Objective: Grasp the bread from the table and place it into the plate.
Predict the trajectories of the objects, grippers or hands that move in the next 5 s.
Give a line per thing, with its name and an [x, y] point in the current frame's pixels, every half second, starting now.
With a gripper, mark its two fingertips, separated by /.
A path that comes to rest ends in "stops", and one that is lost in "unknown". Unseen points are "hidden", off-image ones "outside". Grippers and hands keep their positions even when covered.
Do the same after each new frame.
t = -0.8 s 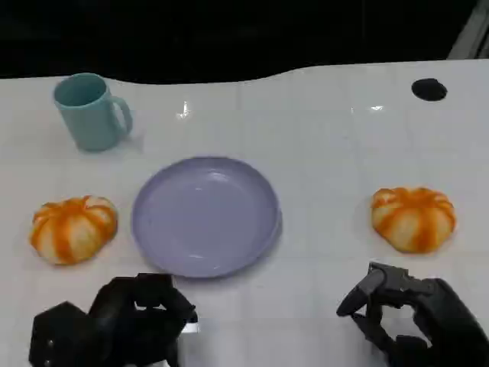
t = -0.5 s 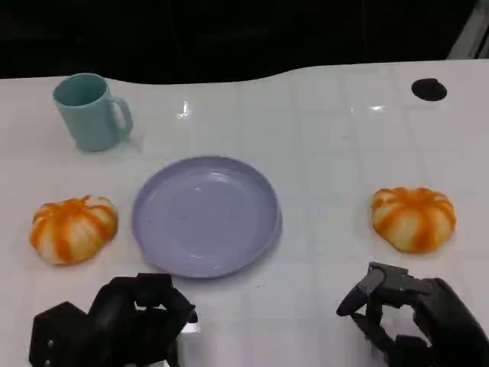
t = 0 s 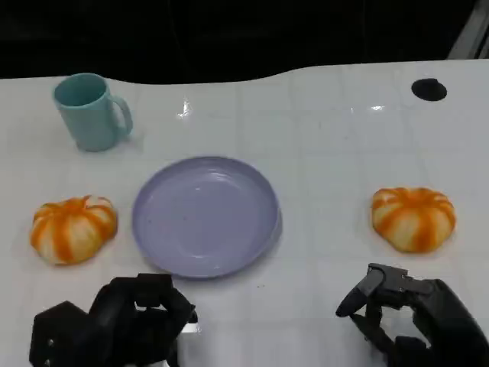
orange striped bread roll: [413, 219] [413, 219] [413, 219] [413, 219] [413, 219] [413, 219] [412, 218] [411, 218] [395, 204] [340, 186] [271, 182]
left gripper: [192, 319]/[195, 308] [193, 320]/[196, 308] [194, 320]/[197, 309] [195, 321]/[198, 309] [199, 323]/[202, 311] [202, 325]/[204, 312] stops
right gripper: [351, 315]/[337, 314] [353, 309]/[339, 275] [356, 303]/[340, 236] [376, 288]/[359, 204] [392, 267]/[378, 182] [396, 260]/[383, 182] [391, 254]/[378, 193] [386, 248]/[375, 210] [372, 239]/[362, 207] [320, 222]/[310, 193] [255, 216]/[243, 186]

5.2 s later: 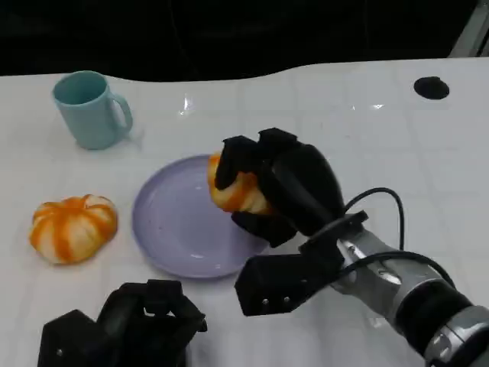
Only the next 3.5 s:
orange striped bread roll: [246, 184] [224, 200] [211, 221] [214, 218] stops
right gripper: [232, 217]/[219, 187] [212, 234]/[193, 196] [202, 233]/[176, 177] [213, 238]/[184, 172] [246, 256]/[218, 190] [289, 266]/[267, 232] [323, 279]/[305, 269] [350, 298]/[333, 295]

